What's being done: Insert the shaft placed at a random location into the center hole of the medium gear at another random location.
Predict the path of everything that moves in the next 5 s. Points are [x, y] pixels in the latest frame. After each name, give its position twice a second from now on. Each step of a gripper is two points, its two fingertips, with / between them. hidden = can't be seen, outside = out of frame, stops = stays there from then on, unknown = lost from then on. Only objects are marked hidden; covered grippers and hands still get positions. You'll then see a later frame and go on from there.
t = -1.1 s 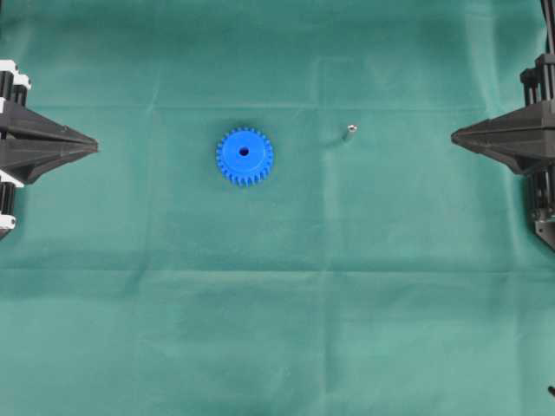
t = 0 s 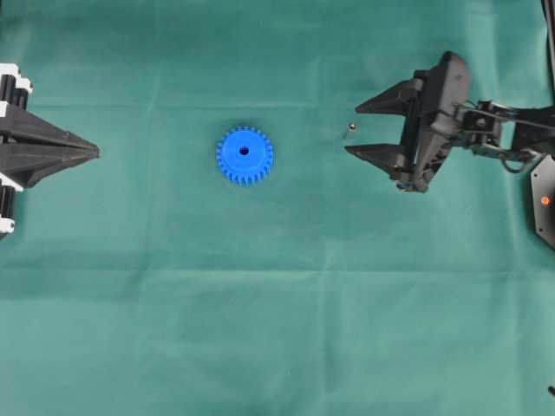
small metal shaft: [350, 132] [350, 132] [350, 132] [347, 122] [318, 120] [269, 128] [237, 139] [241, 144] [244, 148] stops
robot's right gripper: [344, 151]/[356, 106] [341, 142]/[350, 114] [345, 129]/[347, 122] [345, 116]/[347, 108] [328, 114]/[330, 107] [242, 131]/[244, 123] [230, 134]/[232, 126] [235, 142]/[237, 135] [238, 148]/[240, 140] [238, 148]/[240, 141] [235, 162]/[242, 128]

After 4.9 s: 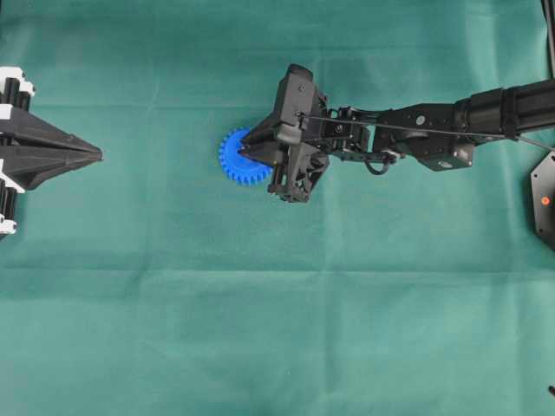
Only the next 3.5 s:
robot's right gripper: [237, 153]/[241, 136] [232, 160]/[241, 117] [232, 147]/[242, 101] [288, 153]/[297, 106] [328, 158]/[336, 111] [343, 164]/[350, 118] [383, 163]/[389, 114] [395, 162]/[401, 113]

